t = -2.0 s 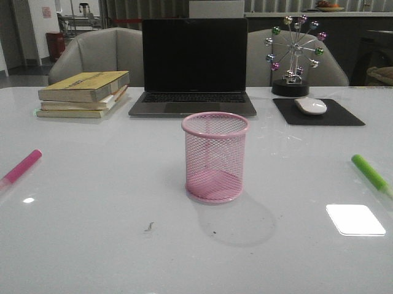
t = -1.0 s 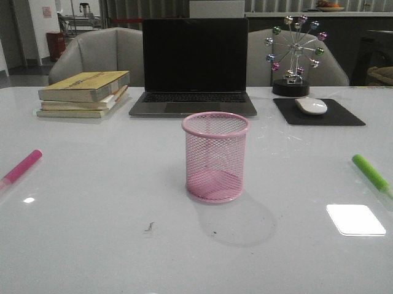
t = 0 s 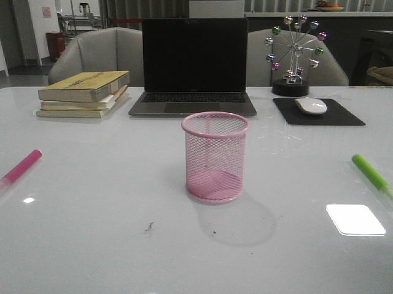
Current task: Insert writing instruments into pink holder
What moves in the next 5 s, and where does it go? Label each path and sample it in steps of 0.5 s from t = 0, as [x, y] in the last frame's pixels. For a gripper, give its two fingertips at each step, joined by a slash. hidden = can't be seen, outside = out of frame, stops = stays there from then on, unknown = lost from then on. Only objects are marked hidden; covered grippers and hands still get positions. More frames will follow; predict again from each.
green pen: [375, 178] [375, 178] [375, 178] [374, 178] [361, 156] [328, 103] [229, 62] [222, 100] [215, 138] [213, 145] [213, 145]
robot's right gripper: outside outside outside [359, 152]/[391, 154] [345, 160]/[363, 161] [320, 88]/[337, 89] [219, 13]/[238, 15] [198, 73]/[217, 73] [236, 13]/[264, 11] [367, 96]/[389, 91] [387, 105]/outside

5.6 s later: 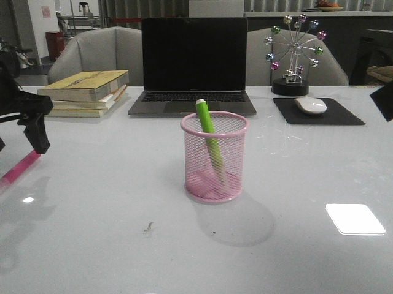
green pen: [213, 145] [213, 145] [213, 145] [213, 145] [213, 145] [213, 145] [213, 145] [214, 143] [217, 137] [210, 141] [210, 141]
pink pen: [17, 172] [14, 173] [14, 173] [12, 174] [4, 166] [28, 124] [136, 96] [220, 90] [221, 145] stops
robot's left gripper: [1, 151]/[36, 150] [5, 159]/[38, 160] [4, 158]/[38, 159] [5, 163]/[39, 163] [14, 165]/[27, 165] [7, 94]/[21, 95] outside [224, 64]/[238, 65] [217, 60]/[246, 62] outside outside
robot's right gripper: [388, 105]/outside [388, 105]/outside [388, 105]/outside [388, 105]/outside [388, 105]/outside [388, 105]/outside [388, 105]/outside [388, 106]/outside [388, 106]/outside [388, 106]/outside outside

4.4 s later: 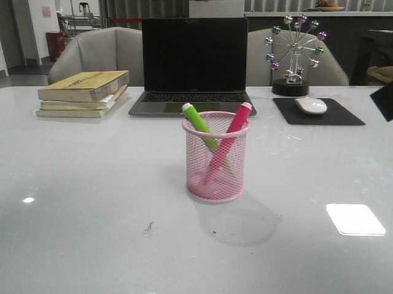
robot's left gripper: [166, 0]/outside outside outside outside outside outside outside stops
robot's right gripper: [388, 106]/outside [391, 106]/outside outside outside outside outside outside outside outside outside outside

